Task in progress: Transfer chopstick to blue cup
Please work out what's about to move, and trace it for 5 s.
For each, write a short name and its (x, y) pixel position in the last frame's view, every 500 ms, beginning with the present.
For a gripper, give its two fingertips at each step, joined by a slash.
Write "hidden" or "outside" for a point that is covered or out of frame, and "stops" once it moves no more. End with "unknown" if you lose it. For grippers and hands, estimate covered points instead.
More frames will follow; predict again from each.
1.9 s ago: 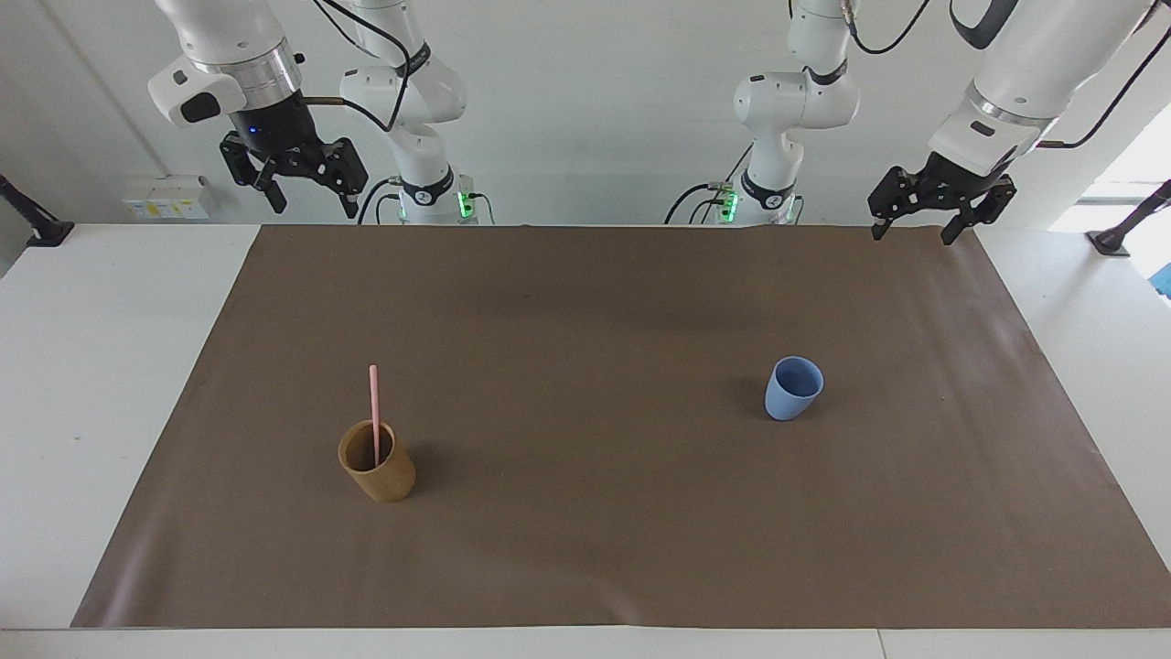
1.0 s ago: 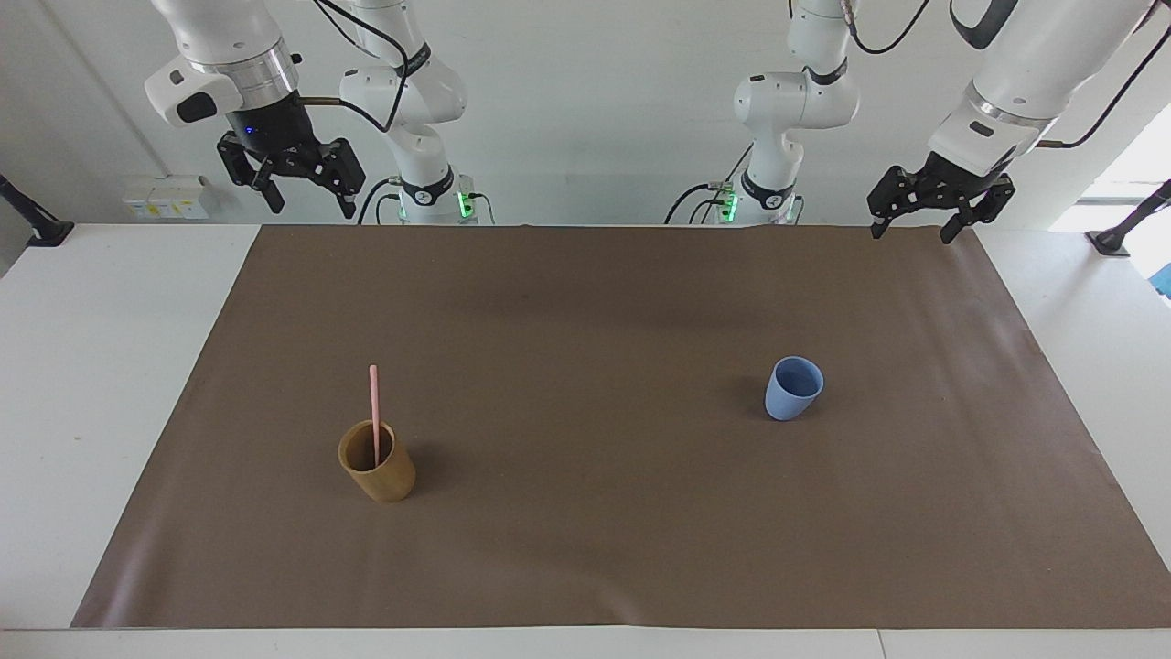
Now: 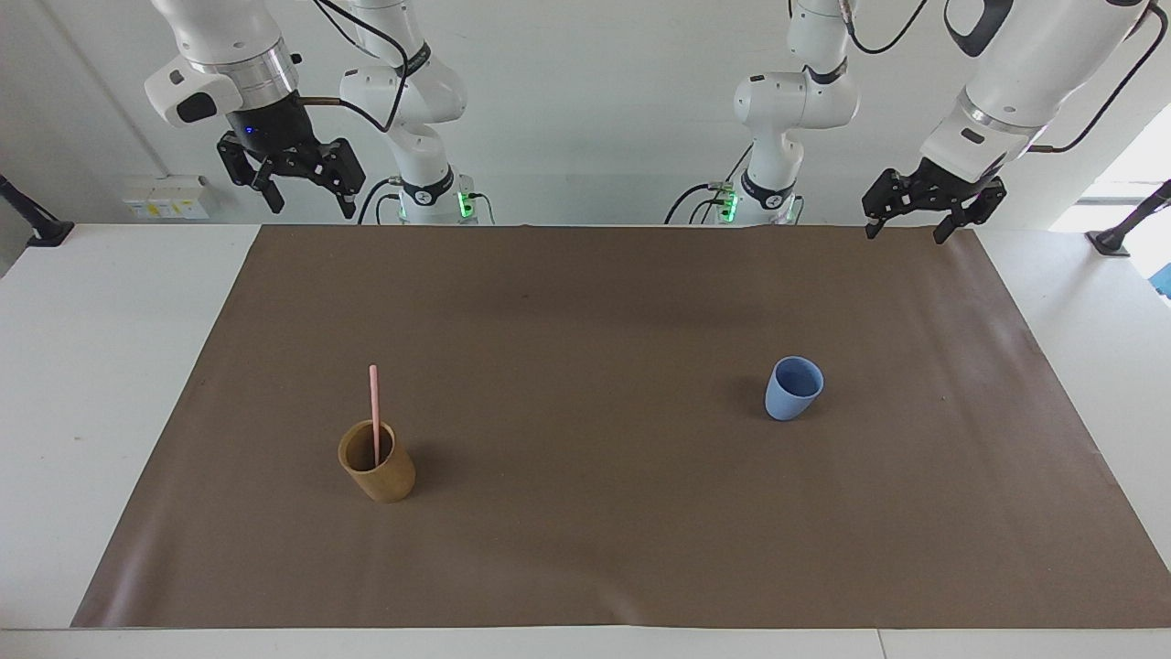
blue cup: (792, 388) (792, 388) (792, 388) (792, 388) (792, 388) (793, 389) (800, 386) (794, 360) (686, 357) (615, 373) (584, 387)
robot's left gripper: (875, 234)/(939, 238) (856, 280)/(916, 283) (842, 328)/(898, 329) (806, 376)/(856, 371) (801, 381)/(852, 377) (803, 389)/(840, 386) (823, 392)/(826, 392) (824, 357)/(827, 357) (704, 336)/(707, 336) (633, 375)/(636, 375) (596, 384)/(599, 384)

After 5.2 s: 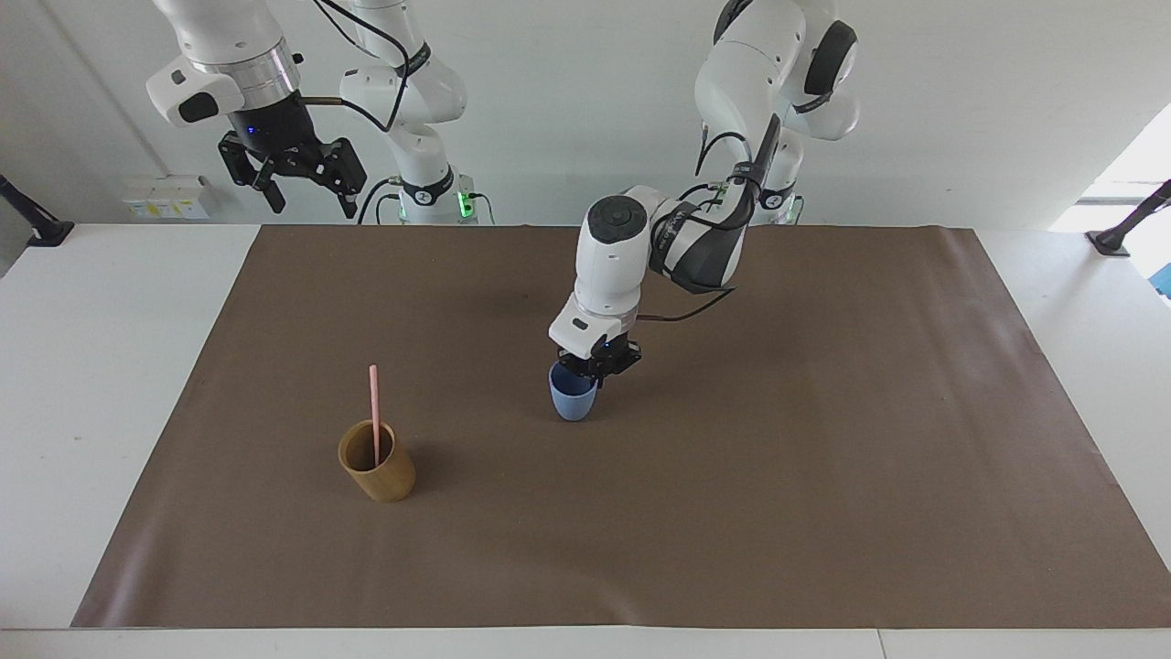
pink chopstick: (377, 428) (377, 428) (377, 428) (377, 428) (377, 428) (377, 428) (381, 427) (378, 396) (404, 334) (515, 313) (580, 325)
robot's left gripper: (594, 387)/(596, 387) (594, 388)/(597, 387) (588, 388)/(602, 386) (595, 381)/(642, 373) (717, 358)/(776, 350) (831, 320)/(894, 317) (900, 286)/(965, 288) (899, 246)/(966, 249) (897, 236)/(964, 239) stops
robot's right gripper: (282, 208)/(349, 213) (281, 209)/(348, 214) (278, 212)/(346, 217) (286, 252)/(354, 256) (319, 347)/(383, 346) (348, 374)/(386, 371) (368, 374)/(374, 374) (349, 334)/(356, 333) (388, 266)/(394, 266) (509, 242)/(514, 243) (572, 267)/(577, 269)

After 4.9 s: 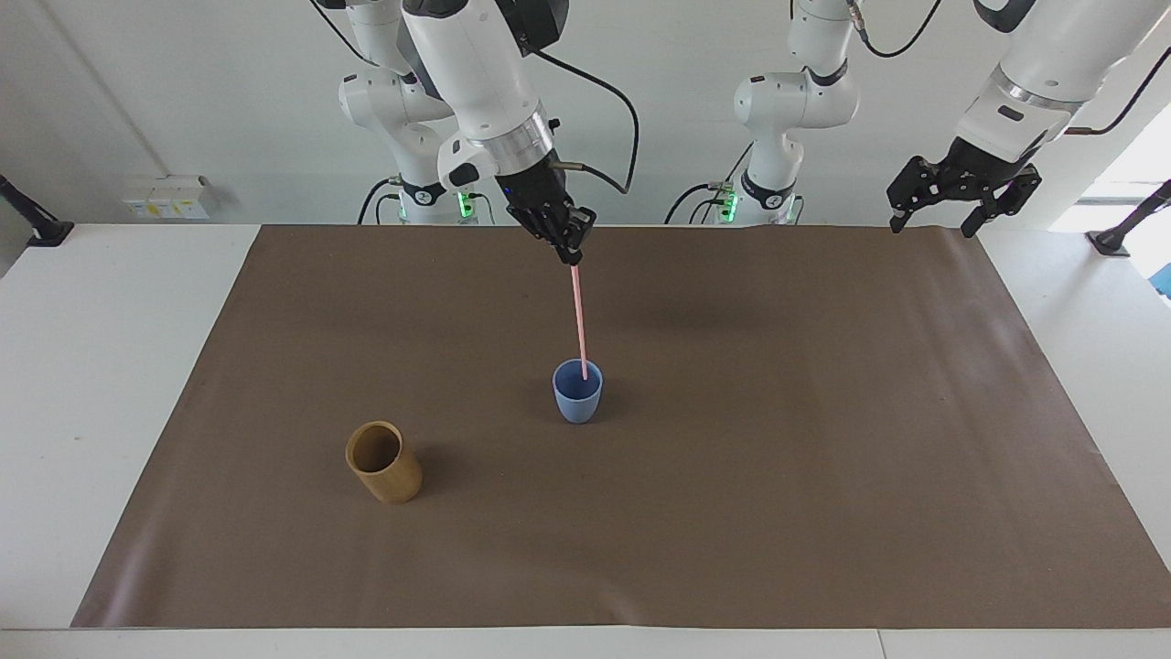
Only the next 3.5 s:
pink chopstick: (580, 318) (580, 349) (580, 359) stops
robot's right gripper: (569, 260)/(574, 261) (571, 295)/(575, 296) (559, 309)/(578, 318) (476, 308)/(529, 322) (375, 273)/(438, 280) (325, 218)/(390, 226) (274, 194)/(342, 199) (278, 197)/(346, 201)

